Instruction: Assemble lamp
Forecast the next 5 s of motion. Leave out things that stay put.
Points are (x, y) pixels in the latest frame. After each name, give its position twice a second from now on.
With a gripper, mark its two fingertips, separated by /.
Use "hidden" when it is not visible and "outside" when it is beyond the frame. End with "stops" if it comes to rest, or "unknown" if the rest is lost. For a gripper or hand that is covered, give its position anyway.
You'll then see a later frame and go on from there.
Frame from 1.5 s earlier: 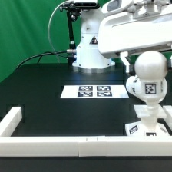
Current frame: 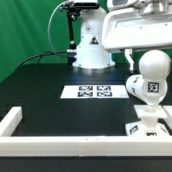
white lamp bulb: (154, 78) (154, 81) (153, 85) (154, 86) (154, 86) (153, 85) (153, 85) (153, 85) (154, 85) (154, 86) (158, 86)
white lamp base: (149, 124) (149, 124) (150, 125) (151, 125) (151, 125) (151, 125) (151, 125) (151, 125) (151, 125) (152, 125) (155, 125)
gripper: (140, 71)/(170, 70) (136, 76)/(168, 76) (138, 82)/(170, 81) (140, 82)/outside (134, 77)/outside (133, 72)/(170, 72) (139, 70)/outside (135, 78)/outside (139, 80)/(169, 81) (142, 78)/(166, 84) (158, 78)/(160, 85)

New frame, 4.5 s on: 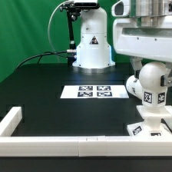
white lamp bulb: (154, 86) (158, 86) (158, 86) (157, 86) (157, 86) (157, 86) (158, 86) (158, 87) (158, 87) (157, 87) (159, 87)
white lamp base: (152, 125) (155, 125) stops
gripper: (142, 78)/(166, 84) (158, 78)/(160, 85) (153, 77)/(169, 84) (147, 79)/outside (140, 80)/outside (141, 81)/outside (149, 81)/(170, 79) (151, 81)/outside (142, 80)/outside (138, 80)/(170, 85) (139, 80)/outside

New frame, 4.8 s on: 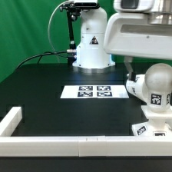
white lamp bulb: (160, 87) (158, 86) (155, 86) (154, 85) (152, 86) (153, 87) (155, 87) (156, 88) (159, 88) (161, 88) (161, 88)
white lamp base: (156, 125) (155, 125) (153, 124) (150, 124) (149, 124) (152, 125) (155, 125) stops
gripper: (138, 80)/outside (140, 81)/outside (145, 82)/outside (142, 83)/(170, 80) (135, 83)/(165, 80) (137, 83)/(162, 81) (141, 82)/outside (145, 84)/(169, 88) (144, 85)/(170, 89) (144, 81)/outside (147, 83)/outside

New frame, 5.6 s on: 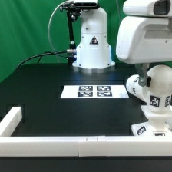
white lamp bulb: (161, 88) (161, 88) (160, 88) (158, 88) (158, 89) stops
gripper: (149, 84)/outside (149, 84)/outside (146, 83)/outside (145, 81)/outside (153, 80)/(167, 88) (169, 79)/(170, 87) (157, 79)/outside (151, 81)/outside (142, 86)/outside (140, 88)/(170, 85) (142, 86)/(167, 82)

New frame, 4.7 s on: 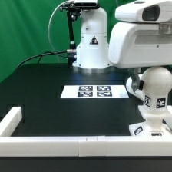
gripper: (141, 88)/(169, 85) (143, 84)/(167, 78) (142, 83)/(167, 81) (141, 82)/(170, 84) (143, 80)/outside (147, 79)/(170, 87) (160, 79)/(168, 87) (161, 79)/(165, 88) (166, 60)/outside (166, 60)/outside (166, 41)/outside

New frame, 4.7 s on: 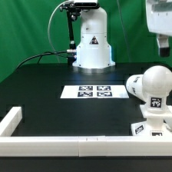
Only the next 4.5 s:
gripper: (166, 55)/outside (167, 41)/outside (159, 39)/outside (147, 39)/outside (135, 57)/(166, 56) (131, 67)/(159, 65) (119, 77)/(146, 78) (109, 77)/(135, 83) (111, 76)/(137, 81) (121, 77)/(147, 82)

